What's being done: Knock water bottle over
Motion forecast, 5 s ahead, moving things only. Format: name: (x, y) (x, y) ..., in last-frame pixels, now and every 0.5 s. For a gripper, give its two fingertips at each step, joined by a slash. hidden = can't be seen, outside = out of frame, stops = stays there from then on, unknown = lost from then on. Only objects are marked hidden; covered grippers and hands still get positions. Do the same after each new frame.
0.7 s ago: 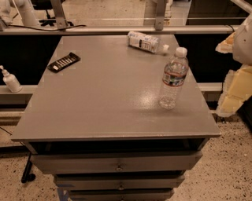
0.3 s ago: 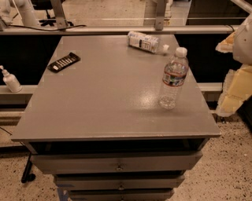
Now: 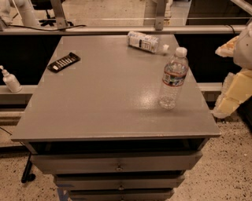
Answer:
clear water bottle with red-edged label: (174, 79) (174, 79) (174, 79) (174, 79) (164, 80) (152, 78) (147, 71) (130, 72) (114, 81) (100, 91) (95, 97)
robot gripper with yellow fingers: (218, 115)/(217, 52) (208, 115)/(218, 62) (192, 114)/(206, 69) (173, 112)/(189, 76) (157, 104)/(168, 80) (146, 94)/(152, 80) (144, 86)/(149, 73) (133, 87)/(133, 70) (121, 94)/(119, 75) (111, 102)/(106, 83) (106, 108)/(102, 88)

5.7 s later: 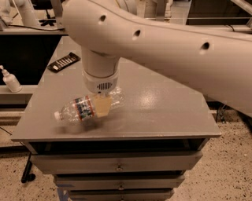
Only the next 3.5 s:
robot gripper with yellow fingers: (102, 116)/(98, 96) (101, 118)/(98, 99) (101, 118)/(97, 99) (105, 125)/(99, 91) (110, 133)/(100, 83) (126, 125)/(112, 76) (145, 113)/(131, 65) (168, 103)/(154, 53)

